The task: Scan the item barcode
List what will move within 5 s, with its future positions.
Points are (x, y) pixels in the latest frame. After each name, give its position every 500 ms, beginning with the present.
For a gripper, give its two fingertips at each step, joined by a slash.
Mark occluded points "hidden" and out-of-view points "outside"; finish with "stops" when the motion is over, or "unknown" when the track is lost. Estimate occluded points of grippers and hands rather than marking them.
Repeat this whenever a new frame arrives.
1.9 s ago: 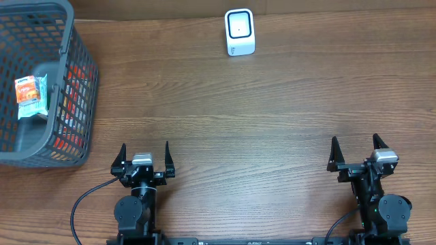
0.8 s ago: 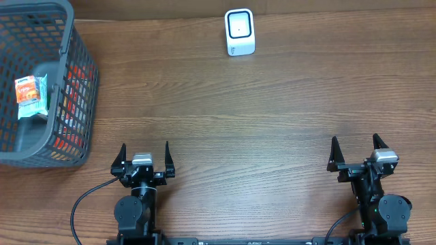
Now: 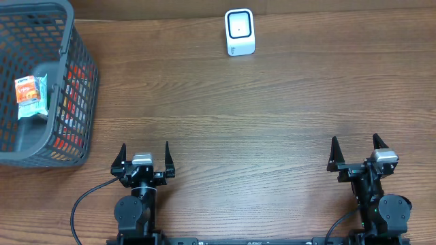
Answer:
left gripper: (124, 144)/(167, 142) (124, 144)/(167, 142) (124, 144)/(167, 142) (124, 144)/(167, 142) (124, 144)/(167, 142) (126, 143)/(169, 142) (130, 145)/(172, 142) (133, 144)/(176, 145) (155, 126)/(185, 129) (151, 94)/(171, 101) (127, 54)/(141, 68)

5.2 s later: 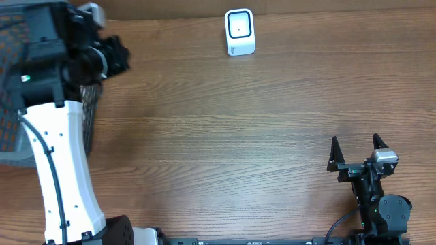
left gripper: (117, 38)/(129, 54) (49, 31)/(67, 51) (25, 48)/(49, 68) (8, 61)/(25, 72) (5, 81)/(20, 88) (12, 72)/(31, 83) (27, 75)/(44, 90) (31, 76)/(47, 91) (39, 77)/(51, 93) (39, 82)/(49, 98) (39, 87)/(48, 104)

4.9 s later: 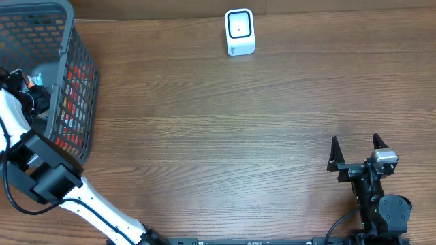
teal wipes packet: (33, 93) (33, 94) hidden (52, 37) (144, 63) (214, 104) (234, 119) (244, 127) (248, 132) stops
small orange tissue pack: (28, 88) (28, 89) hidden (38, 34) (133, 58) hidden hidden hidden hidden hidden hidden
jar with green lid: (42, 108) (41, 109) hidden (80, 61) (155, 86) (218, 122) (237, 135) (246, 139) stops
left gripper: (39, 86)/(48, 104) (31, 82)/(40, 99) (10, 57)/(19, 72) (61, 45)/(72, 69) (151, 62)/(162, 86) (223, 103)/(227, 126) (247, 122)/(248, 143) (258, 130)/(258, 150) (269, 130)/(269, 149) (274, 124)/(272, 144) (272, 125)/(269, 145)

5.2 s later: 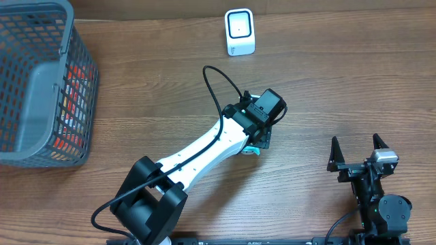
teal wipes packet: (248, 133) (238, 129) (226, 126) (220, 132) (236, 142) (248, 147) stops
jar with green lid: (248, 140) (248, 140) (248, 140) (249, 140) (259, 141) (274, 143) stops
left gripper: (270, 127)/(266, 148) (260, 119)/(255, 140) (247, 112)/(242, 133) (235, 116)/(234, 135) (246, 127)/(247, 146) (258, 131)/(259, 150) (260, 131)/(260, 150) (226, 82)/(228, 103) (183, 20)/(188, 45) (25, 19)/(37, 37) (8, 70)/(23, 86)

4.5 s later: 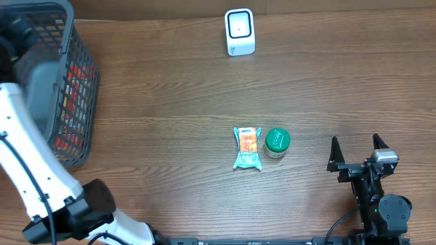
long orange spaghetti pack: (72, 110) (72, 110) (72, 110) (72, 110) (72, 110) (69, 110) (67, 110) (65, 110) (61, 110) (47, 100) (7, 59)
slim red sachet: (69, 108) (69, 108) (69, 108) (69, 108) (69, 108) (66, 108) (63, 108) (60, 108) (57, 107) (42, 97) (1, 59)
left gripper: (25, 19)/(37, 37) (8, 70)/(23, 86) (18, 84)/(30, 100) (35, 88)/(41, 105) (52, 92)/(52, 110) (56, 91)/(55, 111) (60, 91)/(57, 112) (58, 92)/(56, 112) (55, 92)/(54, 113) (43, 84)/(44, 104) (7, 53)/(15, 70)

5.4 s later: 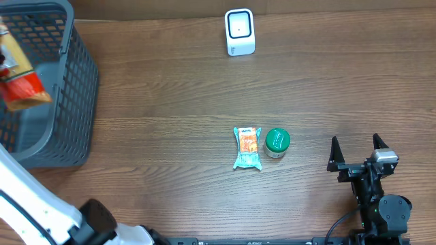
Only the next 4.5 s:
long orange spaghetti pack: (5, 42) (99, 58) (169, 103) (200, 137) (215, 145) (218, 146) (219, 148) stops
slim red sachet: hidden (77, 50) (158, 93) (195, 127) (213, 137) (216, 140) (217, 142) stops
left gripper: (0, 46)/(5, 61) (104, 48)/(95, 78) (168, 83)/(174, 103) (203, 116)/(204, 136) (228, 129)/(227, 148) (234, 131)/(233, 149) (237, 131)/(235, 150) (232, 128)/(231, 147) (199, 108)/(203, 128) (165, 89)/(175, 110)

